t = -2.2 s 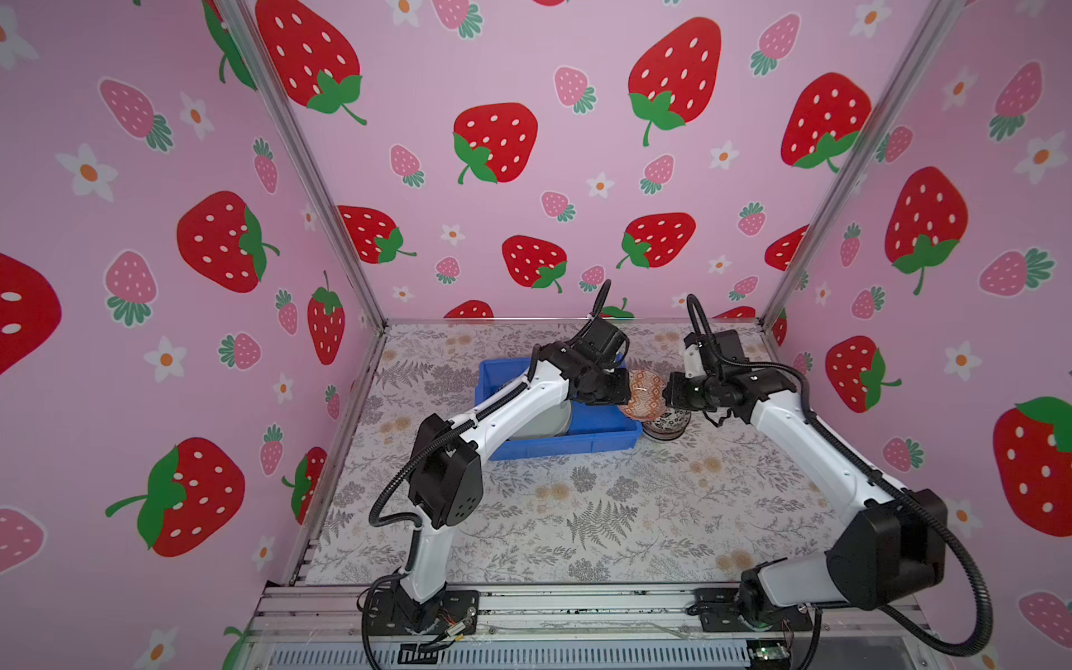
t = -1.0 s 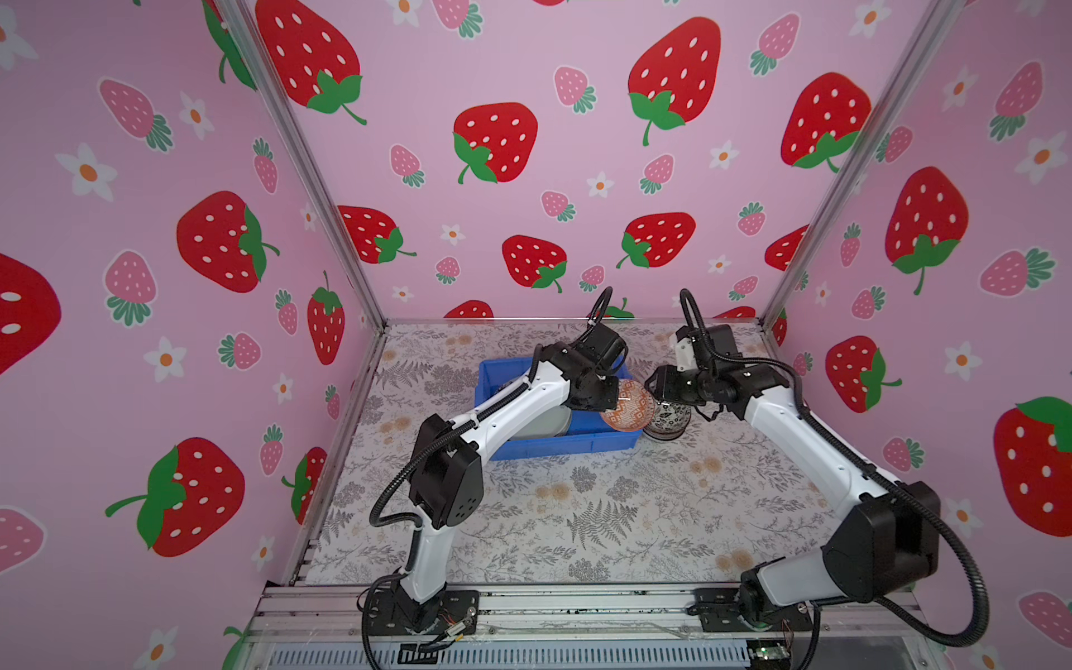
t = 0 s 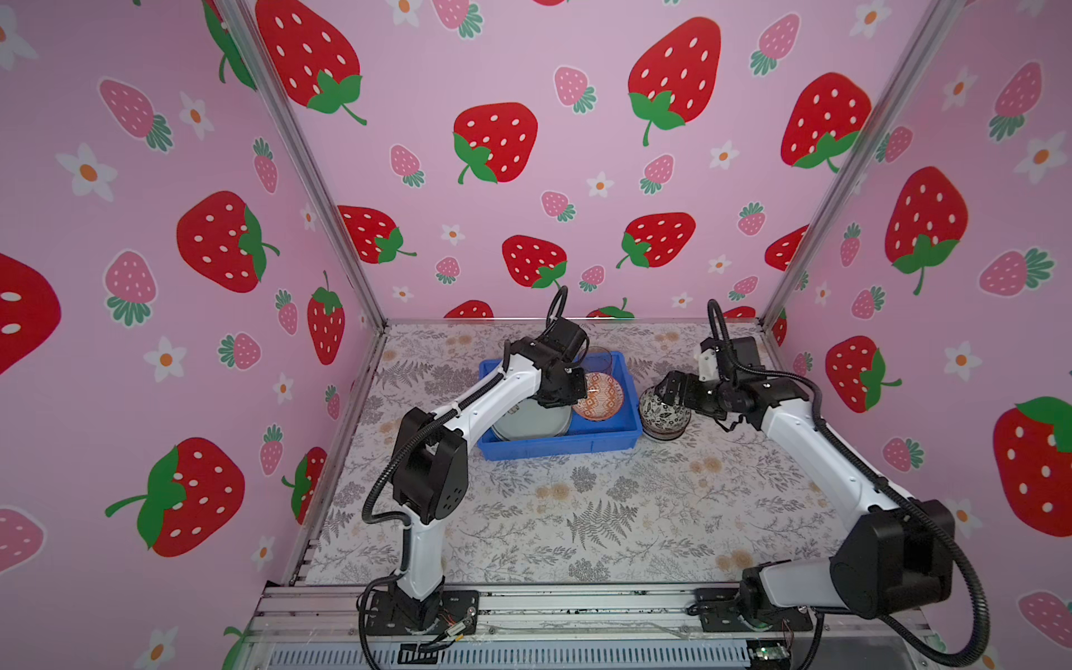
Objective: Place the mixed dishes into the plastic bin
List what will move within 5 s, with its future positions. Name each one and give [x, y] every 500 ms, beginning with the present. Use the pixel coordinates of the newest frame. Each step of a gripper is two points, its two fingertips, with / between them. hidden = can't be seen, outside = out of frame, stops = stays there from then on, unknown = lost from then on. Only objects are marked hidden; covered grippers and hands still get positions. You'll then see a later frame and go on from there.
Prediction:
robot's left gripper: [574, 400]/[577, 400] [576, 407]/[579, 407] [580, 412]/[583, 412] [581, 418]/[584, 418] [582, 420]/[585, 420] [577, 423]/[593, 420] [574, 412]/[605, 407] [570, 398]/[603, 393] [543, 409]/[577, 402] [534, 417]/[567, 408] [534, 416]/[568, 407]

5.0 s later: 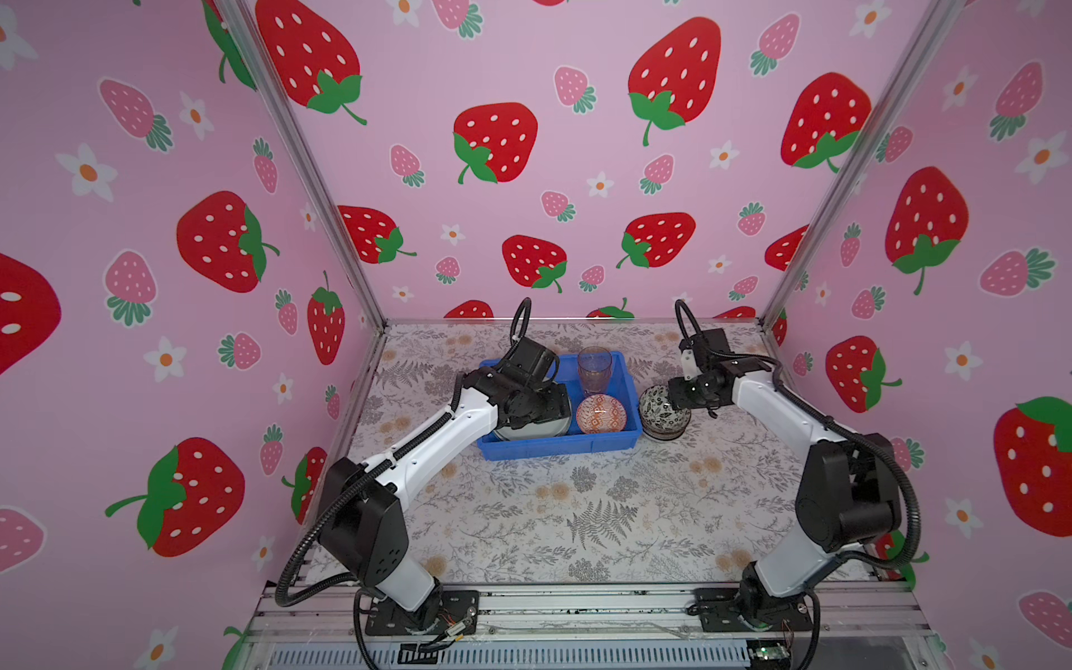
robot's left gripper: [534, 416]/[568, 407] [534, 417]/[567, 409] [534, 417]/[567, 408] [533, 418]/[567, 410] [532, 418]/[565, 409] [533, 419]/[566, 410] [533, 419]/[566, 410] [533, 419]/[565, 410] [531, 419]/[564, 410] [529, 421]/[562, 411] [581, 422]/[621, 405]
robot's right gripper: [668, 395]/[690, 394] [679, 399]/[686, 399] [684, 395]/[689, 395] [683, 386]/[691, 386] [679, 394]/[687, 393] [681, 395]/[684, 395] [680, 391]/[683, 391] [654, 405]/[676, 401] [641, 418]/[660, 410] [643, 416]/[660, 409] [676, 385]/[712, 388]

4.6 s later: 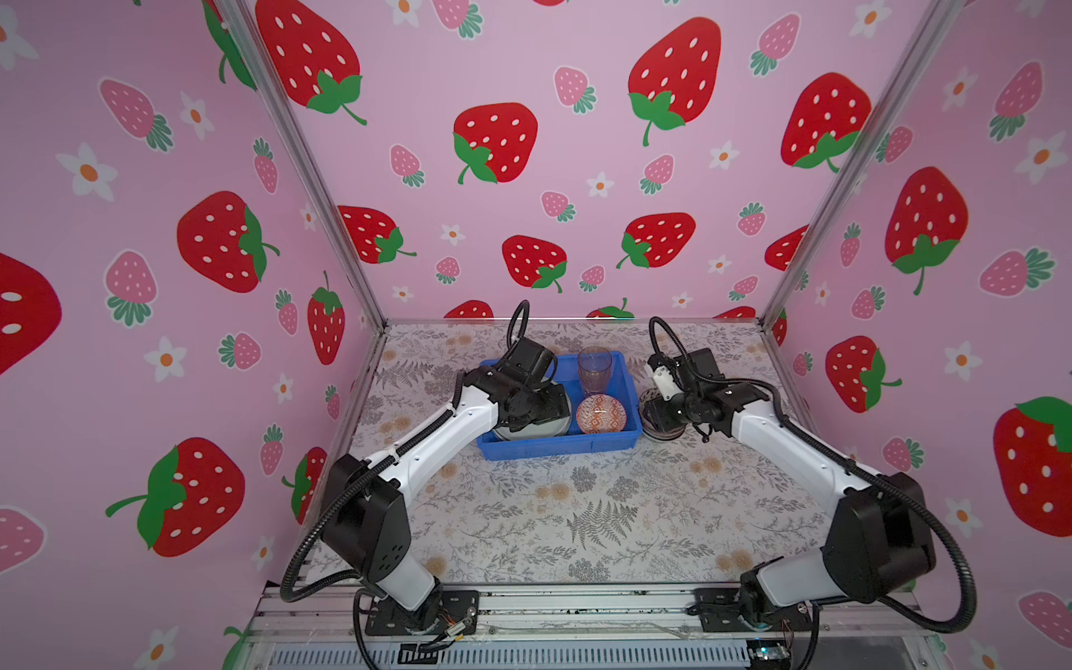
black and white floral bowl: [663, 410] [665, 410] [665, 410] [665, 410] [665, 410] [666, 410] [670, 407] [670, 400] [660, 387] [606, 399] [598, 404]
robot's left gripper: [533, 419]/[567, 409] [592, 425]/[632, 406] [629, 427]/[662, 406] [649, 435]/[669, 418] [654, 435]/[666, 425] [651, 428]/[656, 424] [653, 423]/[655, 422] [650, 418]/[652, 416] [633, 402]/[635, 400] [582, 411]/[585, 410] [575, 417]/[577, 416]
robot's right gripper: [644, 411]/[662, 404] [685, 382]/[723, 388] [705, 390]/[741, 401] [709, 396]/[743, 407] [708, 394]/[741, 405] [709, 394]/[742, 405] [709, 394]/[741, 405] [708, 394]/[740, 405] [707, 388]/[738, 398] stops

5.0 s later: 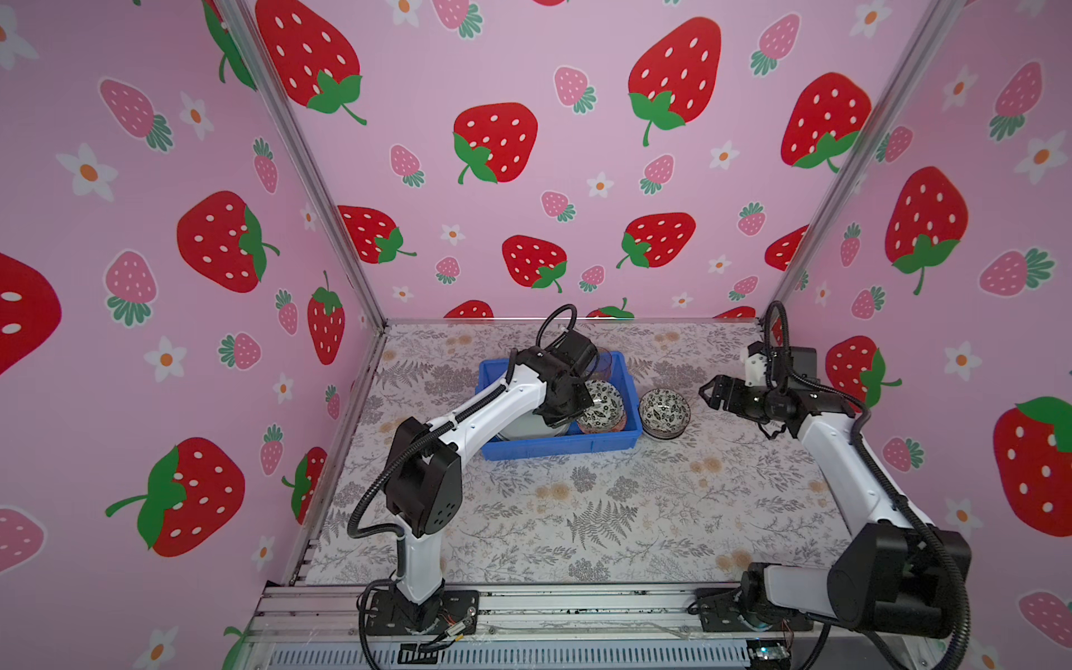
robot's left gripper: [575, 417]/[577, 416] [579, 420]/[581, 419] [581, 423]/[583, 422] [582, 427]/[592, 422] [578, 418]/[601, 406] [558, 414]/[598, 397] [550, 423]/[589, 406] stops
robot's right gripper: [701, 388]/[731, 399] [701, 389]/[731, 399] [700, 389]/[730, 400] [700, 390]/[730, 400] [689, 397]/[718, 406] [677, 405]/[701, 410] [678, 408]/[692, 411] [681, 408]/[688, 409] [681, 407]/[687, 408] stops

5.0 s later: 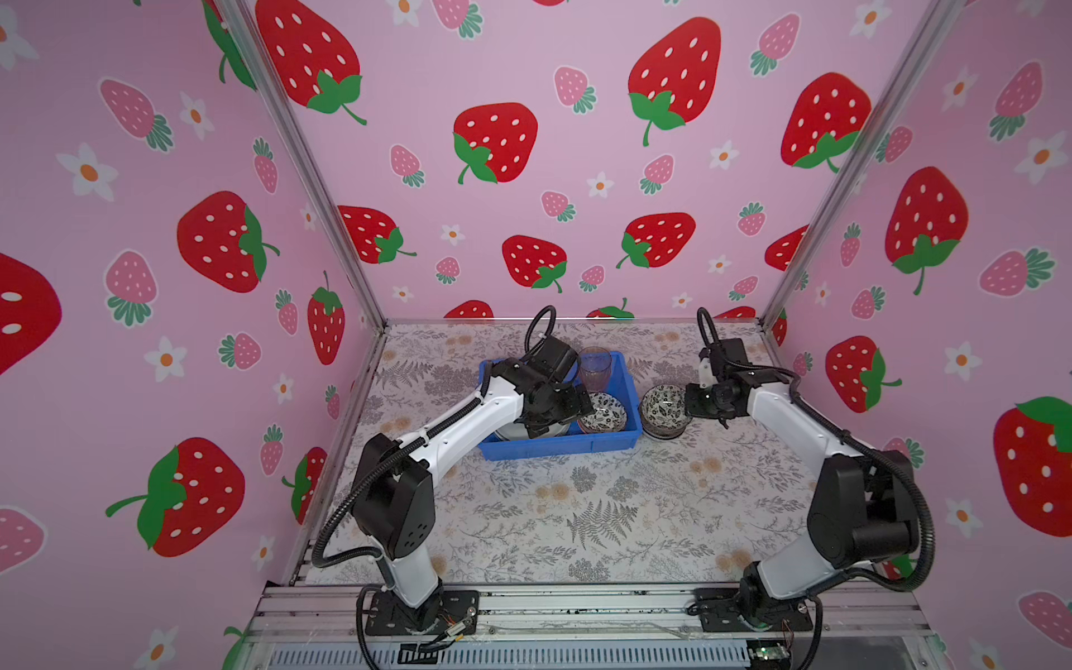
black and white floral bowl: [667, 407] [666, 398] [654, 395] [631, 399] [611, 400] [600, 407] stops
robot's left gripper: [550, 428]/[589, 412] [563, 423]/[602, 406] [584, 411]/[623, 398] [579, 409]/[617, 399] [549, 400]/[585, 387] [524, 409]/[560, 393] [523, 412]/[558, 395] [523, 412]/[558, 396] [536, 408]/[576, 393] [577, 419]/[618, 411] [582, 418]/[623, 412]
robot's right gripper: [689, 403]/[690, 403] [691, 394]/[693, 394] [673, 390]/[674, 390] [649, 392]/[651, 392] [631, 394]/[632, 394] [618, 400]/[620, 400] [614, 396]/[624, 396] [617, 383]/[649, 382] [680, 389]/[715, 396] [679, 409]/[698, 412] [678, 410]/[688, 412]

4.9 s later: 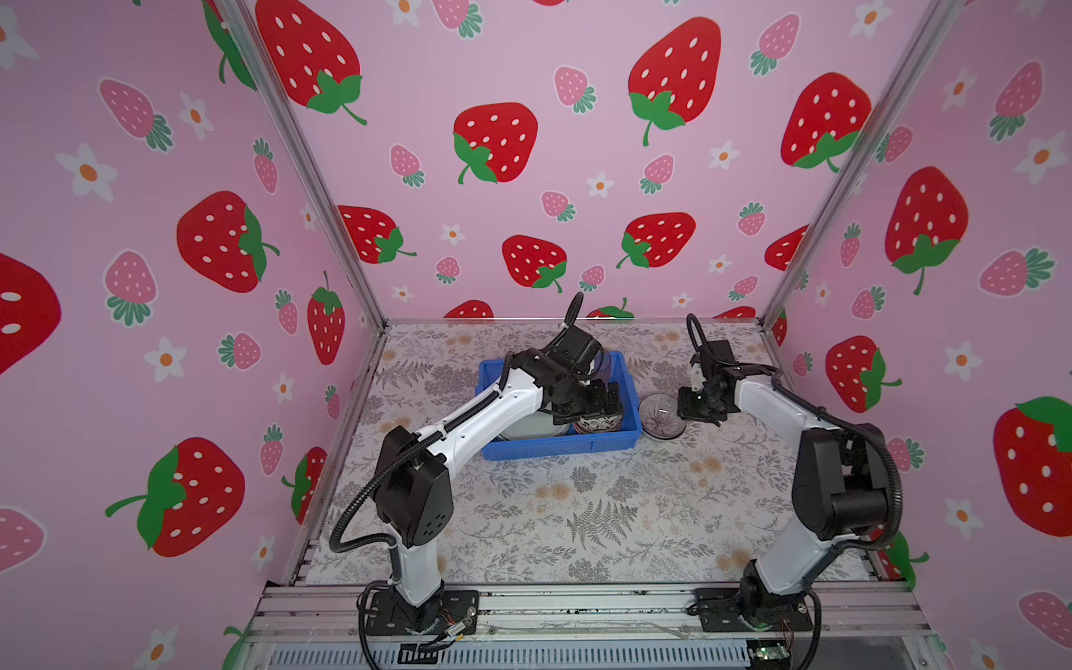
pale purple bowl: [663, 415] [661, 413] [661, 412] [663, 413] [668, 404] [666, 398] [649, 396] [639, 397] [629, 399] [613, 400] [592, 407]
robot's left gripper: [582, 418]/[623, 412] [582, 418]/[623, 412] [582, 418]/[623, 412] [582, 418]/[623, 412] [584, 410]/[625, 404] [603, 405]/[642, 398] [611, 405]/[642, 399] [618, 403]/[625, 402] [609, 405]/[613, 404] [590, 403]/[594, 402] [567, 413]/[571, 413]
robot's right gripper: [678, 408]/[689, 410] [679, 410]/[684, 411] [679, 408]/[682, 409] [684, 408]/[686, 408] [690, 398]/[691, 398] [693, 392]/[695, 392] [669, 392]/[670, 392] [661, 392]/[662, 392] [651, 389]/[658, 389] [639, 382]/[669, 384] [658, 383]/[695, 390]

